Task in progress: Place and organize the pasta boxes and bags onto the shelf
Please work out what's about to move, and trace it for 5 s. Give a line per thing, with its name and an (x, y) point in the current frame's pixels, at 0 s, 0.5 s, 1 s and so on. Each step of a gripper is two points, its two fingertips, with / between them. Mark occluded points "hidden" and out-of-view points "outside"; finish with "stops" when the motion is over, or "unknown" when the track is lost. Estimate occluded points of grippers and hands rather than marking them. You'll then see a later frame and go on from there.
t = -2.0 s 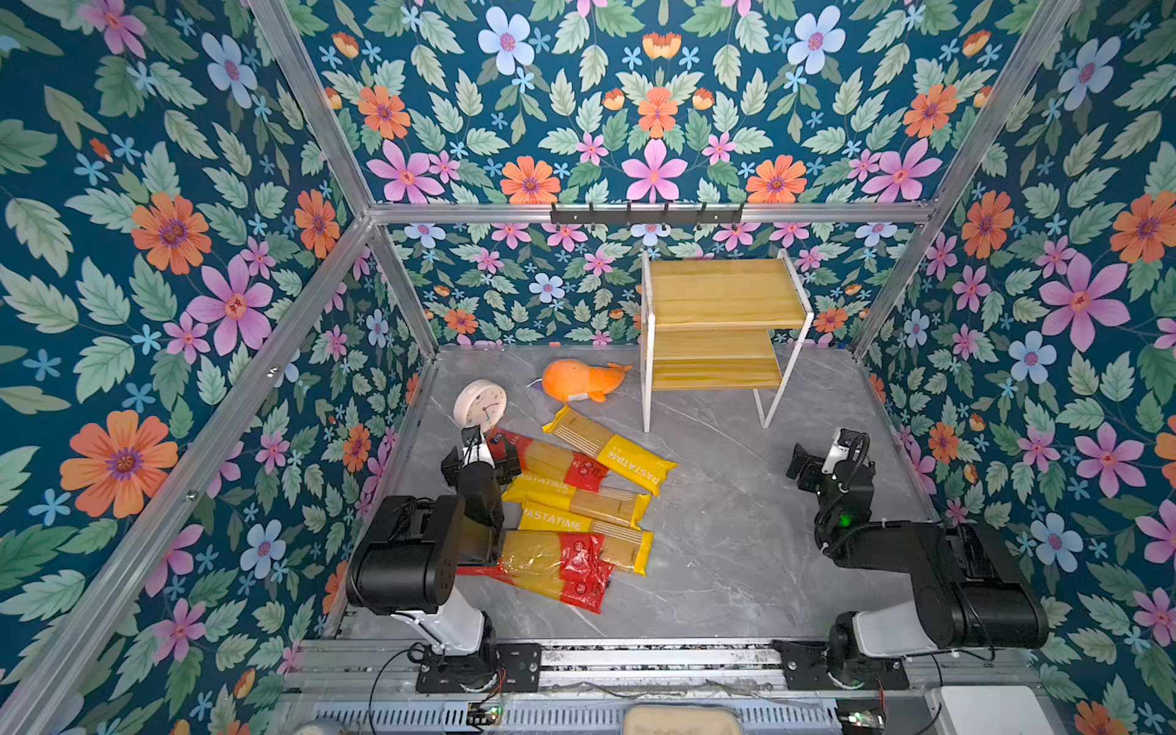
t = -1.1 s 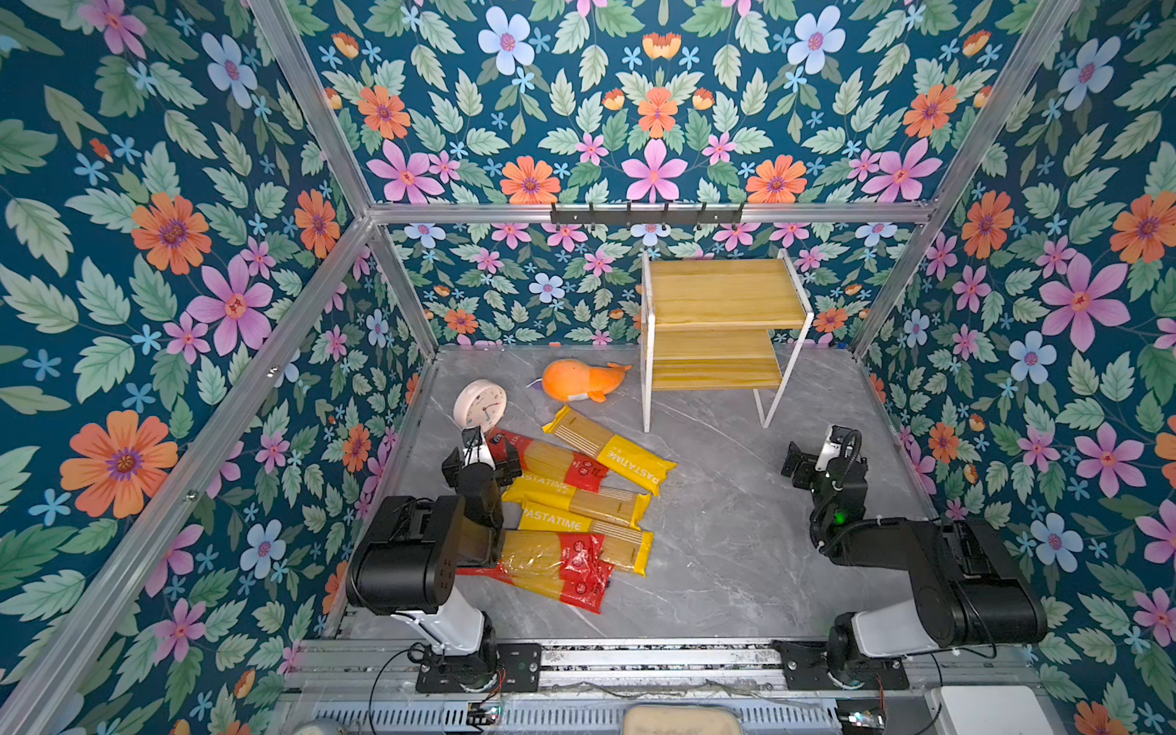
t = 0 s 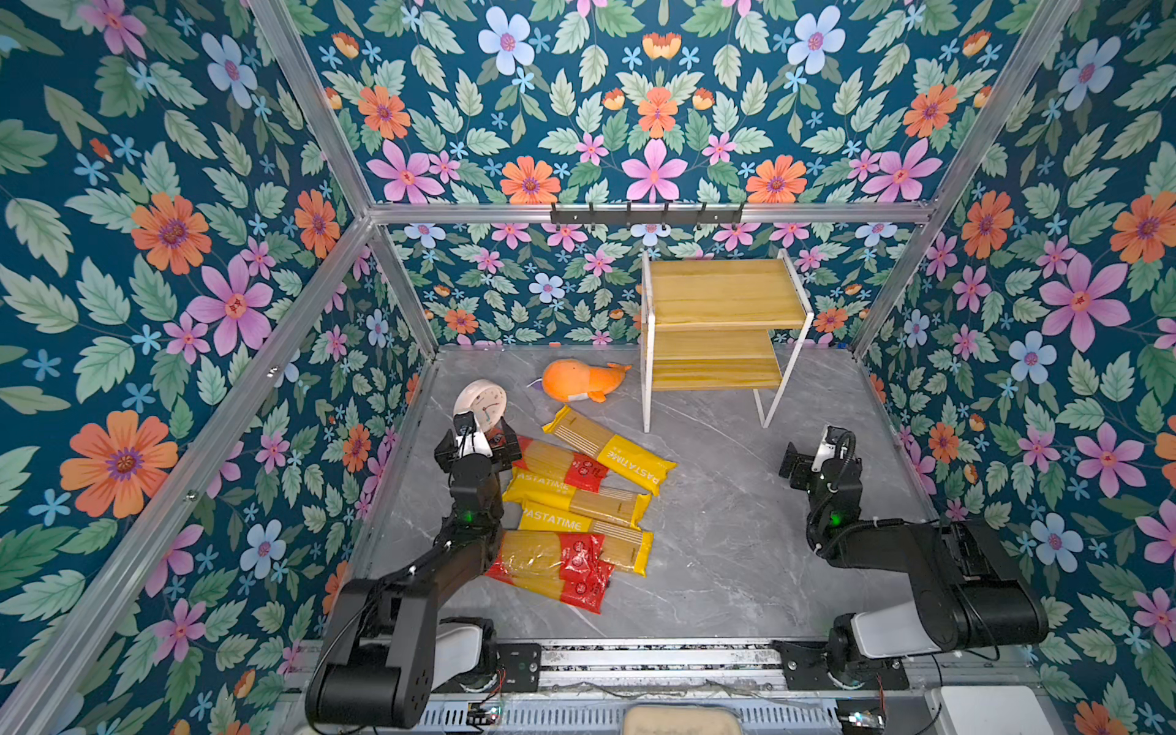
red spaghetti bag: (538, 553) (538, 553) (538, 553) (538, 553) (538, 553) (535, 553) (599, 535) (636, 535) stops
robot's left gripper: (451, 431)/(500, 419) (457, 427)/(507, 412) (487, 446)/(523, 434) (532, 483)/(564, 474) (528, 485)/(560, 475) (526, 484)/(556, 473) (545, 477)/(574, 470) (582, 505)/(609, 502) (630, 535)/(657, 534) (608, 519)/(632, 514) (604, 514)/(629, 510)
robot's right gripper: (791, 446)/(836, 454) (791, 404)/(838, 420) (701, 505)/(731, 506) (609, 545)/(632, 545) (577, 551)/(597, 554) (578, 547)/(586, 549) (654, 518)/(654, 518) (697, 527)/(721, 531) (637, 504)/(662, 498) (655, 540)/(678, 539) (660, 562)/(679, 568)

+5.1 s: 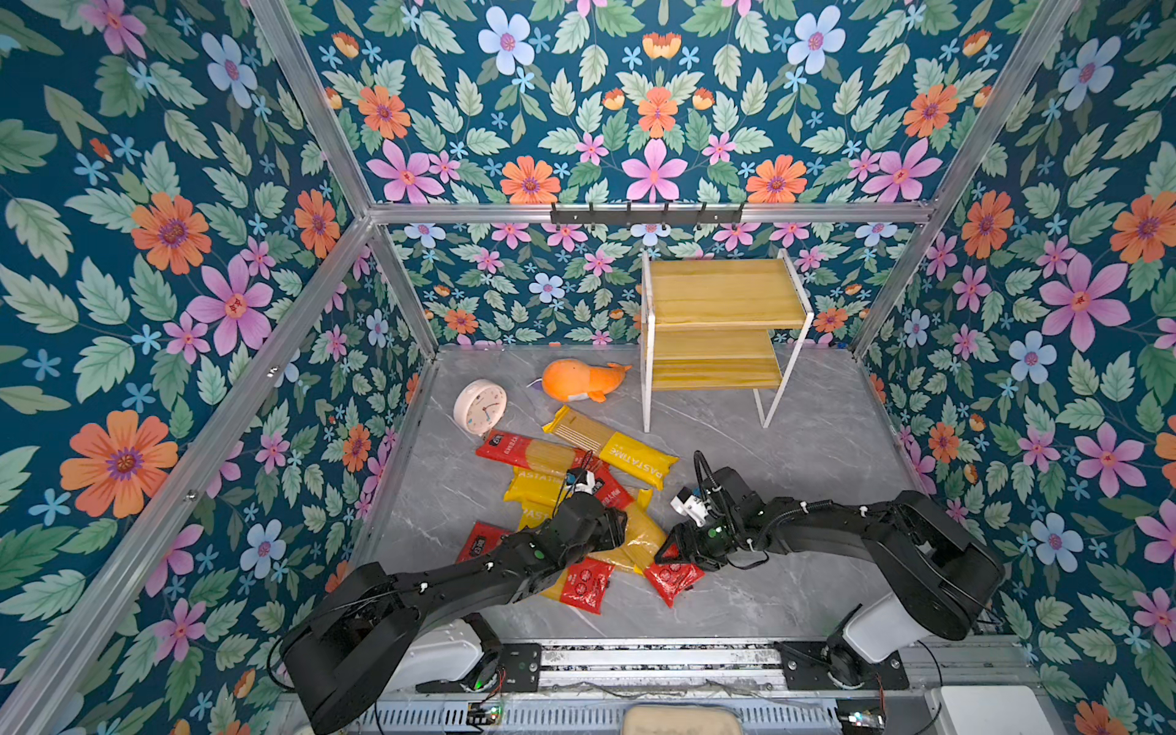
red spaghetti bag: (632, 529) (643, 511) (635, 467) (631, 440) (634, 433) (637, 429) (644, 416) (656, 389) (657, 376) (655, 352) (671, 313)
robot's left gripper: (601, 521)/(625, 516) (592, 490)/(618, 481) (595, 463)/(618, 451) (623, 435)/(640, 431) (640, 411)/(644, 410) (643, 408)/(647, 407) (644, 404)/(649, 403) (625, 403)/(637, 402) (623, 407)/(635, 405) (627, 398)/(638, 397) (623, 407)/(637, 407)
robot's right gripper: (656, 561)/(673, 567) (660, 553)/(664, 554) (654, 504)/(656, 504) (651, 480)/(653, 479) (654, 482)/(658, 480) (661, 483)/(664, 483) (661, 476)/(661, 476) (682, 432)/(683, 432) (686, 414)/(686, 415) (679, 396)/(678, 398) (697, 344)/(696, 346)

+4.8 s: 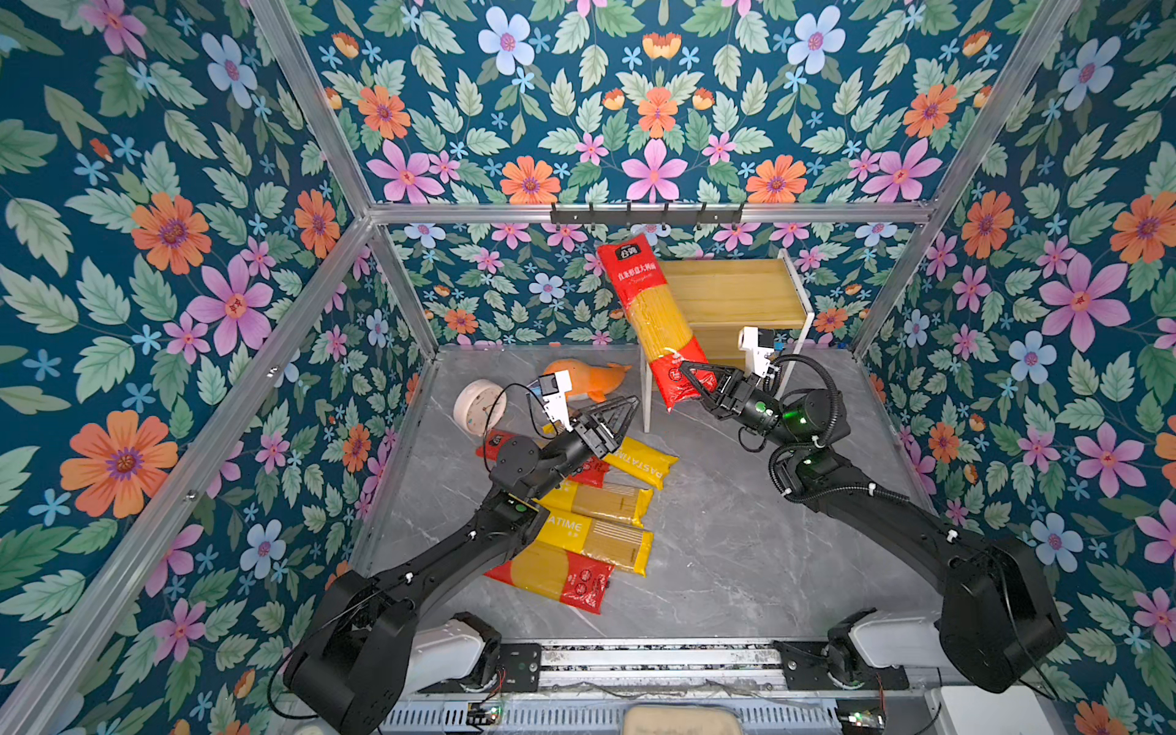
red spaghetti bag: (658, 320) (691, 303) (678, 296) stops
robot's left gripper: (624, 398)/(637, 398) (619, 417)/(637, 416) (617, 421)/(637, 420) (618, 422)/(638, 421) (619, 425)/(639, 424) (619, 425)/(640, 425) (614, 426)/(637, 423) (620, 472)/(653, 471) (577, 518)/(612, 510) (537, 536)/(570, 519) (533, 546)/(563, 526)
robot's right gripper: (684, 364)/(682, 365) (700, 333)/(700, 336) (686, 321)/(686, 325) (678, 315)/(679, 326) (684, 330)/(685, 343) (679, 326)/(680, 332) (688, 331)/(690, 351) (678, 439)/(689, 453) (631, 543)/(648, 545) (587, 565)/(606, 561) (578, 582)/(598, 575)

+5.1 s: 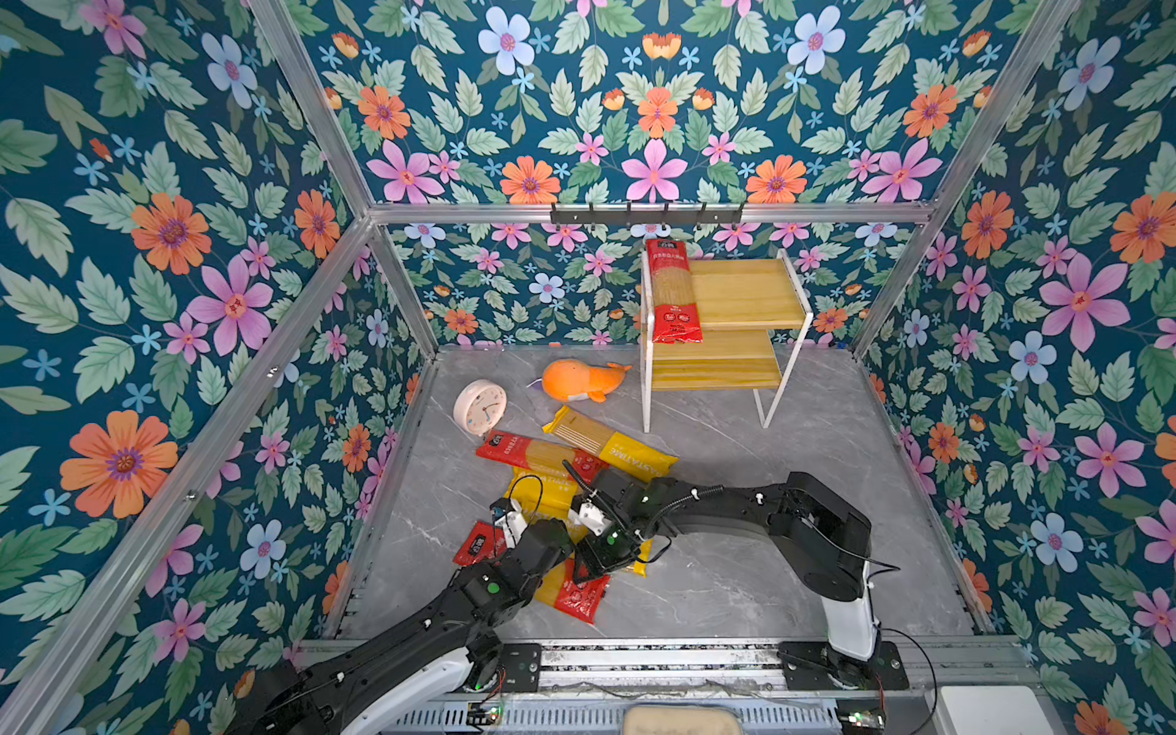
red spaghetti bag: (531, 570) (527, 570) (527, 568) (576, 539) (614, 518) (612, 520) (612, 520) (612, 518) (616, 502) (621, 469) (621, 446)
robot's left gripper: (533, 546)/(563, 526) (529, 546)/(557, 525) (520, 537)/(551, 518) (551, 480)/(583, 468) (585, 501)/(610, 493) (583, 522)/(602, 512) (581, 530)/(600, 519) (588, 528)/(599, 521) (579, 490)/(592, 483) (592, 467)/(608, 462) (613, 435)/(623, 442)
robot's right gripper: (575, 578)/(596, 570) (569, 586)/(589, 575) (571, 576)/(572, 575) (623, 515)/(624, 515) (631, 536)/(645, 538) (619, 514)/(635, 515) (622, 519)/(638, 519) (612, 525)/(622, 526) (625, 512)/(626, 512) (631, 476)/(632, 476) (634, 465)/(634, 464)

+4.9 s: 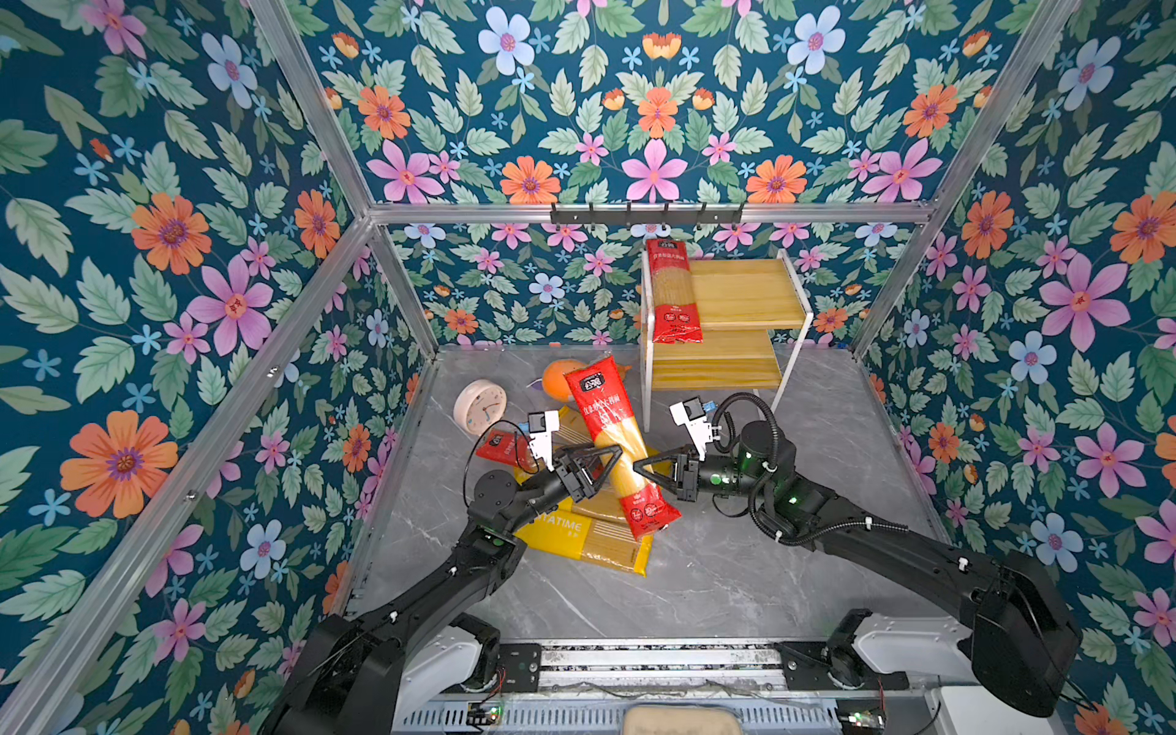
red spaghetti bag: (621, 447) (621, 443) (627, 430) (643, 419) (647, 411) (676, 369) (735, 311) (727, 301) stops
robot's left gripper: (608, 442)/(620, 448) (624, 429)/(626, 433) (632, 415)/(634, 417) (654, 406)/(656, 408) (655, 397)/(659, 399) (655, 412)/(661, 417) (666, 453)/(681, 460) (670, 461)/(688, 468) (673, 462)/(692, 470) (667, 470)/(687, 478) (669, 471)/(689, 478)
robot's right gripper: (634, 465)/(634, 465) (637, 464)/(638, 463) (652, 473)/(660, 467) (659, 487)/(662, 483) (662, 476)/(663, 475) (674, 436)/(675, 436) (737, 348)/(739, 352) (727, 329)/(728, 335) (723, 325)/(727, 341) (738, 345)/(743, 363) (734, 333)/(735, 336)

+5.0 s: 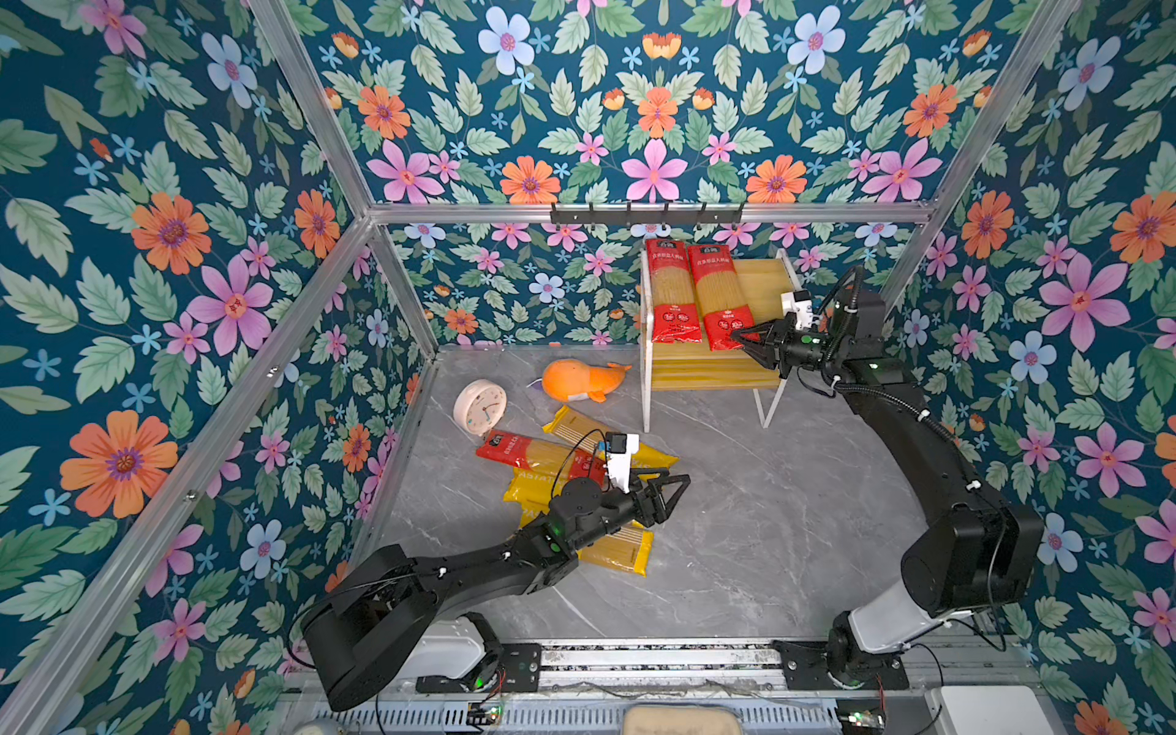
red spaghetti bag: (542, 459) (542, 459) (542, 459) (542, 459) (542, 459) (542, 459) (560, 471) (588, 487) (594, 496) (594, 502) (589, 508)
robot's left gripper: (669, 471)/(689, 478) (668, 471)/(688, 479) (644, 469)/(667, 474) (579, 490)/(605, 484) (558, 502)/(584, 492) (555, 499)/(581, 488) (534, 490)/(561, 474) (522, 480)/(549, 462) (553, 493)/(581, 479) (570, 504)/(595, 491) (553, 505)/(577, 492)
robot's right gripper: (734, 333)/(735, 336) (727, 326)/(727, 331) (730, 348)/(734, 368) (668, 470)/(684, 481) (627, 475)/(638, 481) (606, 471)/(617, 480) (592, 471)/(593, 472) (629, 509)/(629, 510) (653, 522)/(668, 525) (623, 512)/(638, 514) (614, 529)/(630, 531)

